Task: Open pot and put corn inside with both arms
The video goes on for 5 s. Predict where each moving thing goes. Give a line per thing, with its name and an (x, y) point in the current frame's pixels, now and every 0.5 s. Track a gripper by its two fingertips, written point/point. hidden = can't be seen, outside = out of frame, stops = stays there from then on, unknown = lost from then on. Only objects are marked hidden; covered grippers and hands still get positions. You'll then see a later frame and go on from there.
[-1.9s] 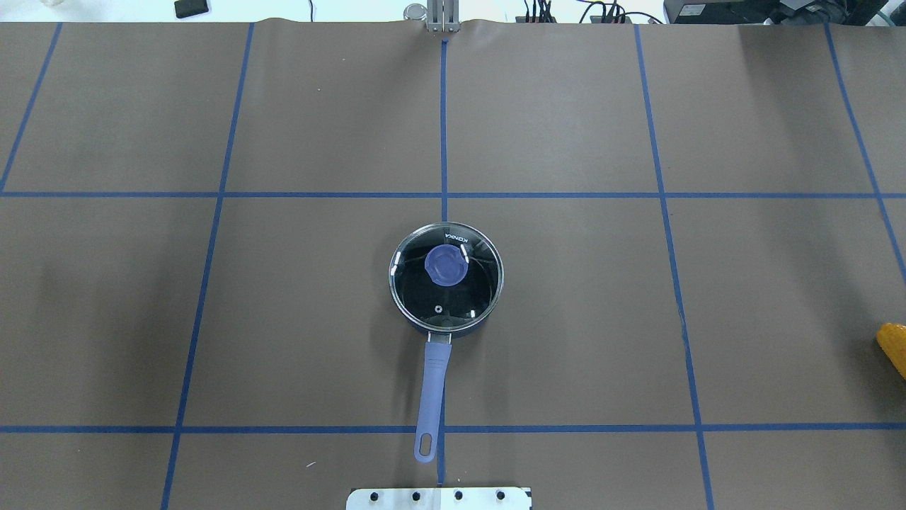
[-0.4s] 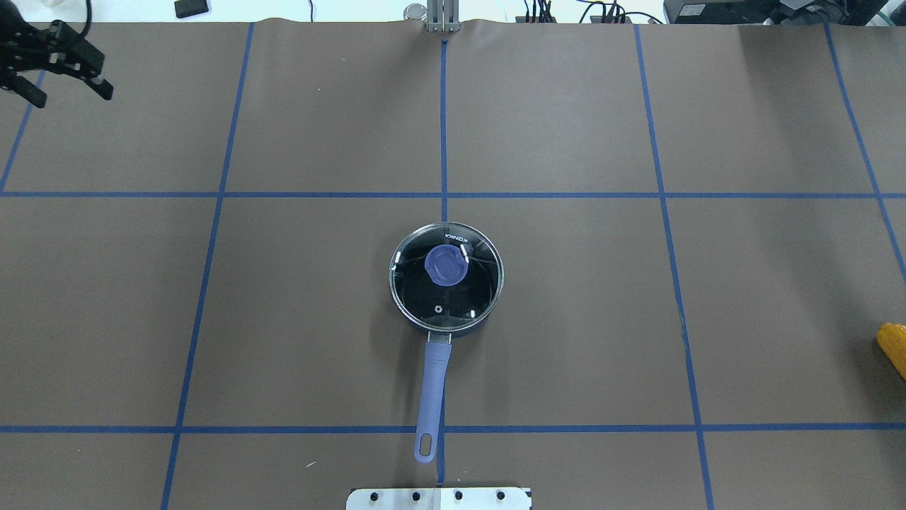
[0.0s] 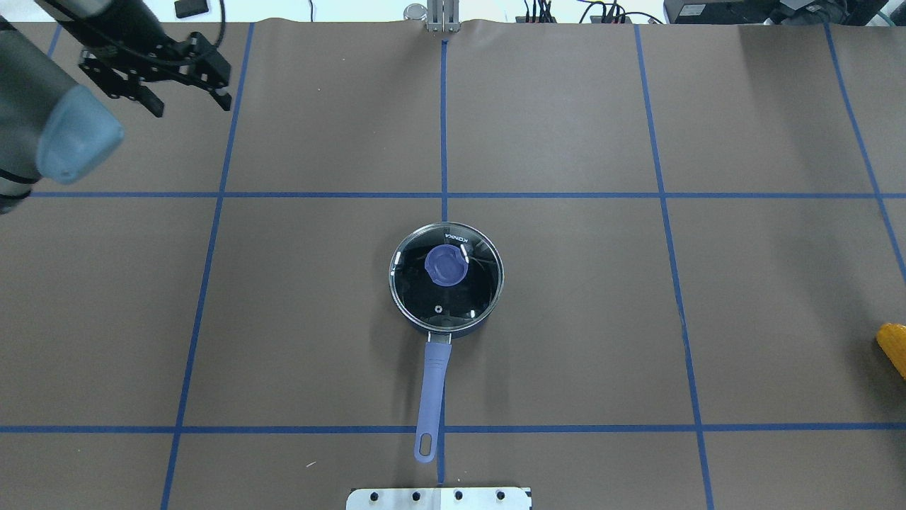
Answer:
robot's left gripper: (159, 111)/(221, 106) (274, 144)/(337, 142) (357, 177)/(421, 178) (385, 207)/(447, 212) (407, 243)/(468, 250) (414, 248)/(474, 254) (415, 252)/(475, 258) stops
robot's right gripper: outside outside outside outside (900, 336)/outside (898, 343)/outside (893, 360)/outside (905, 370)/outside outside (904, 365)/outside (886, 351)/(900, 339)

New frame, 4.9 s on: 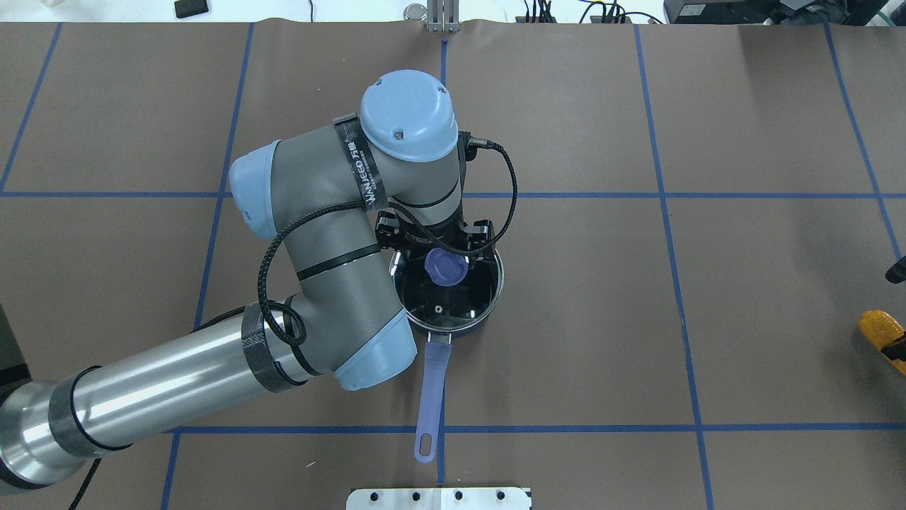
glass lid with blue knob: (446, 276) (446, 276) (445, 276) (440, 276) (433, 275) (420, 266) (377, 237) (315, 204) (245, 185) (192, 187) (154, 203)
yellow corn cob: (889, 341) (879, 335) (872, 331) (863, 323) (829, 291) (784, 252) (689, 222) (578, 232) (485, 267) (445, 284) (441, 287)
robot's left gripper: (411, 254)/(471, 260) (414, 254)/(472, 261) (418, 258)/(470, 264) (422, 261)/(463, 266) (413, 262)/(454, 267) (404, 248)/(445, 253) (362, 217)/(403, 222) (294, 183)/(333, 189) (226, 161)/(262, 170) (162, 159)/(196, 172) (140, 164)/(174, 177)
robot's right gripper: (890, 354)/(905, 342) (872, 341)/(886, 329) (865, 336)/(878, 324) (856, 329)/(869, 316) (827, 302)/(841, 291) (779, 259)/(793, 248) (683, 217)/(699, 207) (565, 234)/(585, 226) (467, 274)/(489, 267) (428, 287)/(450, 280) (413, 286)/(464, 271)

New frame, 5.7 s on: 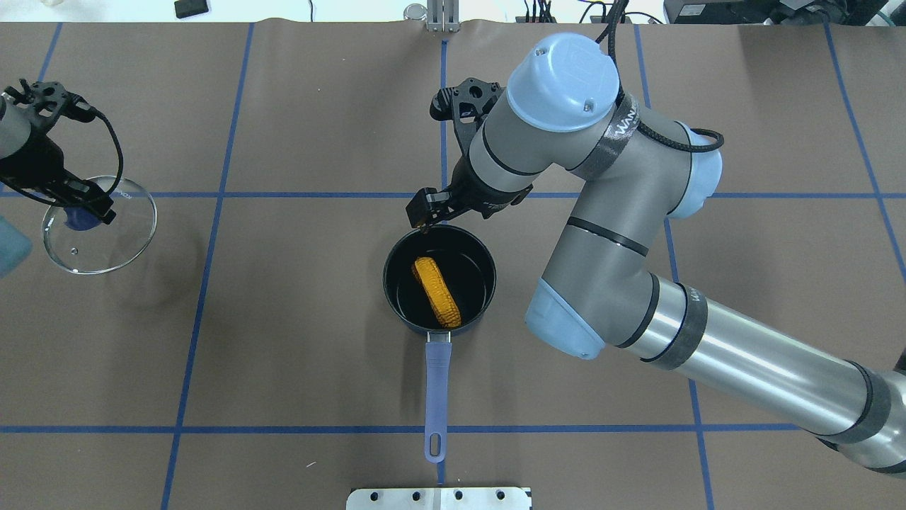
glass lid with blue knob: (100, 225) (98, 237) (102, 243) (106, 245) (108, 244) stops
robot's left gripper: (79, 204)/(111, 217) (71, 219)/(103, 231) (82, 227)/(112, 237) (85, 227)/(115, 237) (87, 226)/(117, 236) (85, 222)/(121, 234) (75, 197)/(117, 211) (22, 151)/(67, 166) outside/(10, 163) outside outside
robot's right gripper: (424, 227)/(481, 213) (434, 219)/(489, 206) (437, 221)/(492, 206) (439, 222)/(494, 207) (441, 223)/(495, 208) (442, 222)/(496, 207) (467, 204)/(520, 191) (561, 165)/(611, 155) (653, 153)/(704, 146) (788, 176)/(843, 171) outside

